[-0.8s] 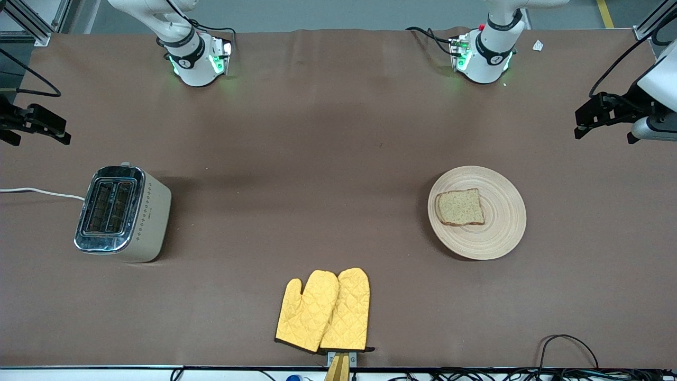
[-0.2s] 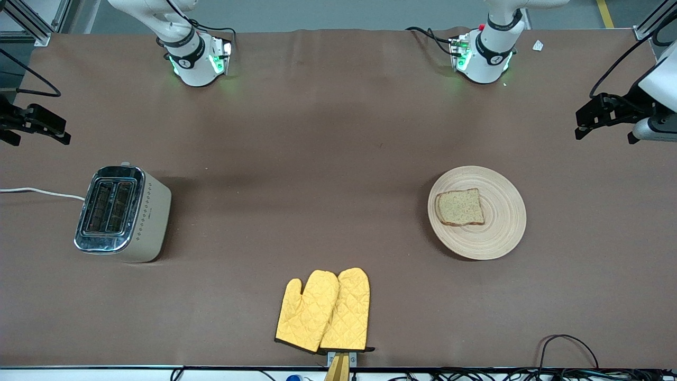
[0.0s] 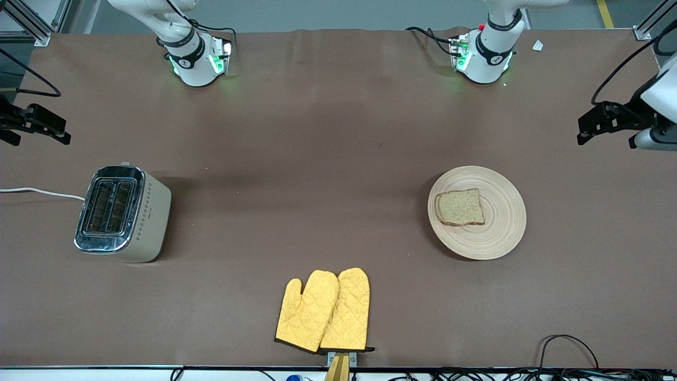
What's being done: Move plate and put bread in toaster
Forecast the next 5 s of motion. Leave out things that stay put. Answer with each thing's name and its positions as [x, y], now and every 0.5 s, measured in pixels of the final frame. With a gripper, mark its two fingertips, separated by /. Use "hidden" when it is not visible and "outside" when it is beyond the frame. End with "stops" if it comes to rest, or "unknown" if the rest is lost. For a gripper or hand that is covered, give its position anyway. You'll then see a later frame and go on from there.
round wooden plate: [477, 213] [477, 213] [477, 213] [477, 213] [477, 213] [472, 210] [418, 215] [347, 209] [282, 203] [280, 202] [277, 200]
slice of bread: [460, 207] [460, 207] [460, 207] [460, 207] [460, 207] [456, 200] [403, 204] [332, 199] [269, 194] stops
robot's left gripper: [581, 142]/[628, 145] [599, 168]/[631, 170] [556, 195]/[572, 200] [527, 210]/[536, 218] [511, 214]/[516, 219] [510, 216]/[510, 217] [458, 225]/[458, 226] [352, 221]/[354, 222] [315, 206]/[317, 206] [306, 201]/[312, 203] [318, 215]/[334, 222]
robot's right gripper: [21, 142]/[68, 140] [51, 157]/[93, 155] [63, 161]/[103, 159] [152, 189]/[179, 191] [207, 199]/[228, 203] [230, 200]/[253, 200] [230, 199]/[253, 200] [227, 200]/[249, 201] [220, 199]/[242, 201] [225, 191]/[251, 191] [223, 184]/[248, 187]

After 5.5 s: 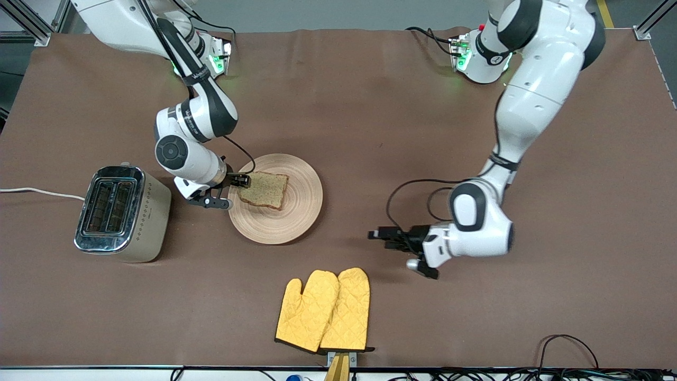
slice of bread: [263, 190] [263, 190] [260, 190] [229, 188] [178, 184] [112, 198] [104, 202] [100, 205] [109, 205] [112, 210] [112, 210]
robot's left gripper: [368, 235]/[383, 244] [438, 241]/[456, 254] [503, 241]/[532, 259] [551, 218]/[592, 227] [590, 168]/[638, 171] [586, 154]/[635, 157] [585, 149]/[635, 153] stops
robot's right gripper: [229, 183]/[246, 185] [236, 178]/[252, 181] [243, 180]/[246, 181] [230, 179]/[232, 180] [151, 170]/[153, 170] [97, 174]/[100, 174] [74, 182]/[77, 183] [89, 179]/[91, 180] [96, 178]/[109, 185] [77, 158]/[118, 179] [71, 108]/[114, 127]

